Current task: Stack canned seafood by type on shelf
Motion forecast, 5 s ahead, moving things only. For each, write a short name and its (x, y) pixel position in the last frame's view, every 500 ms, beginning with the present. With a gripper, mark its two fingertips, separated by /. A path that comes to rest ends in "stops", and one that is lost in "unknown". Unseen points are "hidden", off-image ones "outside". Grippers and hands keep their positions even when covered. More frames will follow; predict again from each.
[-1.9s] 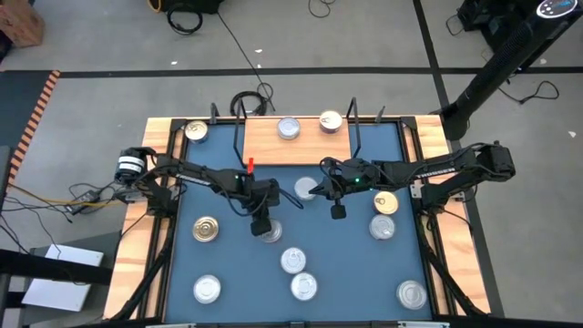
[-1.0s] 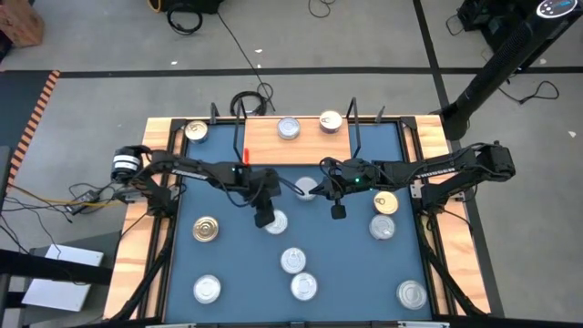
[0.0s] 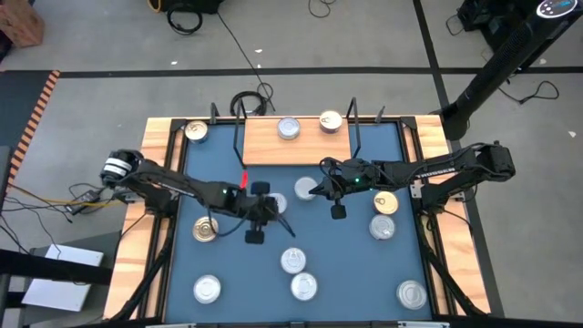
red can with silver lid: (276, 203) (276, 203) (276, 203) (278, 213) (279, 216) (280, 211) (281, 211) (281, 216) (281, 217) hidden hidden
robot's left gripper: (273, 214)/(273, 217) (272, 212)/(271, 218) (273, 213)/(272, 216) (275, 222)/(275, 222) (280, 219)/(280, 219) (281, 208)/(281, 208) (281, 208)/(281, 208) (282, 211)/(282, 211) (282, 215)/(282, 215) stops

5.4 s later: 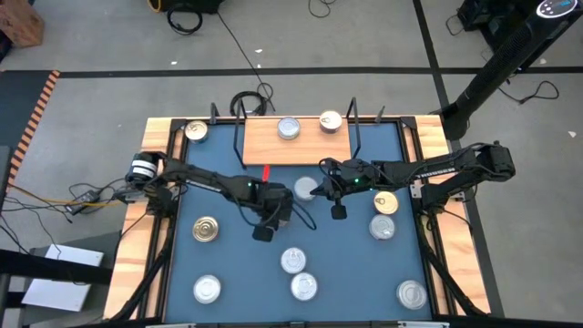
red can with silver lid: hidden (281, 220) (283, 223) (286, 225) (288, 227) stops
robot's left gripper: (280, 216)/(279, 221) (280, 220)/(279, 225) (280, 226)/(279, 231) (279, 230)/(278, 235) (279, 225)/(279, 226) (290, 223)/(290, 223) (290, 225)/(290, 225) (292, 226)/(292, 226) (283, 220)/(283, 220) stops
robot's right gripper: (311, 195)/(310, 194) (310, 195)/(310, 194) (310, 195)/(310, 194) (311, 195)/(310, 194) (311, 195)/(310, 194) (311, 195)/(311, 194) (311, 202)/(311, 201) (304, 221)/(304, 220) (298, 219)/(298, 217) (297, 225)/(298, 221) (296, 218)/(297, 217)

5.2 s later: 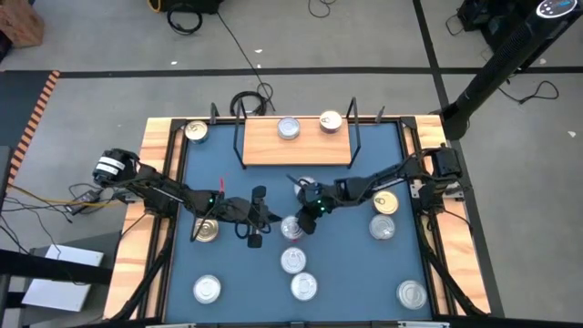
red can with silver lid: (291, 228) (292, 210) stops
robot's left gripper: (282, 220)/(282, 220) (282, 218)/(282, 218) (276, 207)/(276, 207) (285, 209)/(285, 209) (285, 212)/(285, 215) (279, 216)/(279, 217) (291, 222)/(291, 222) (301, 222)/(301, 222) (290, 211)/(289, 215) (290, 197)/(289, 212) (292, 199)/(290, 213)
robot's right gripper: (297, 216)/(297, 216) (300, 214)/(300, 214) (300, 215)/(301, 212) (297, 206)/(298, 204) (302, 205)/(304, 199) (296, 219)/(302, 207) (295, 219)/(304, 205) (300, 217)/(307, 200) stops

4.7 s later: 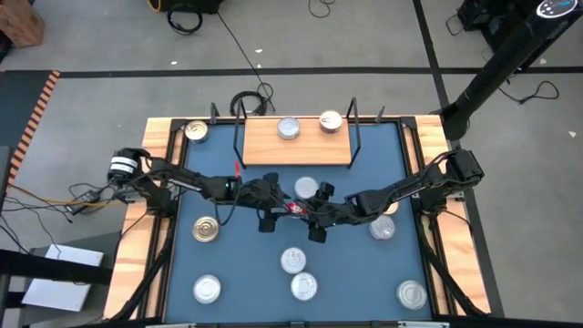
red can with silver lid: (295, 209) (295, 209) (285, 185) (267, 146) (263, 134) stops
robot's left gripper: (290, 198)/(289, 213) (292, 201)/(290, 213) (289, 187)/(289, 196) (265, 141)/(268, 149) (264, 130)/(265, 137) (270, 129)/(271, 136) (269, 129)/(271, 136) (268, 129)/(269, 139) (269, 133)/(271, 144) (268, 131)/(270, 141) (268, 127)/(270, 136)
robot's right gripper: (301, 220)/(305, 202) (302, 220)/(305, 204) (306, 221)/(307, 208) (323, 203)/(323, 203) (323, 203)/(323, 202) (323, 203)/(323, 203) stops

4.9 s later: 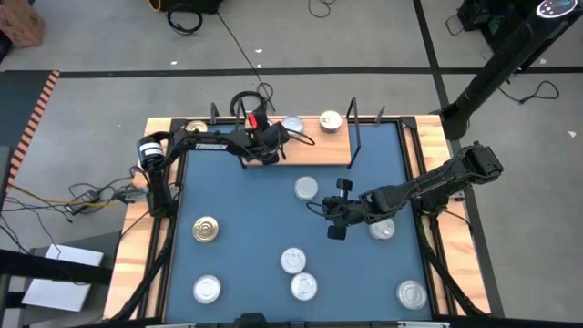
robot's left gripper: (268, 128)/(270, 136) (278, 123)/(280, 132) (296, 126)/(297, 127) (300, 126)/(300, 126) (296, 132)/(296, 132) (299, 134)/(299, 134) (306, 136)/(306, 136) (316, 149)/(316, 149) (293, 170)/(293, 170) (270, 201)/(270, 201) (252, 233)/(252, 233)
robot's right gripper: (323, 207)/(323, 207) (323, 207)/(323, 207) (322, 205)/(322, 205) (315, 204)/(315, 204) (316, 205)/(316, 205) (316, 206)/(316, 206) (316, 207)/(316, 206) (317, 208)/(317, 208) (312, 213)/(312, 213) (312, 220)/(312, 219) (314, 214)/(314, 213)

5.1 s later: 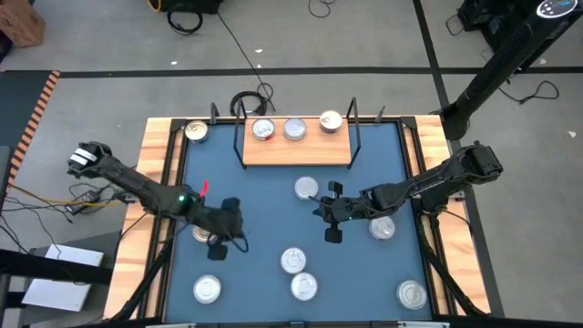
can with gold lid: (206, 229) hidden hidden hidden hidden hidden (220, 223) (225, 220) (243, 217) (261, 209) (285, 216)
robot's left gripper: (244, 237)/(244, 237) (218, 239)/(219, 244) (214, 235)/(216, 241) (217, 236)/(217, 236) (235, 233)/(235, 233) (227, 229)/(228, 235) (222, 231)/(223, 239) (229, 234)/(229, 234) (242, 232)/(242, 233) (258, 220)/(258, 220) (281, 223)/(281, 223)

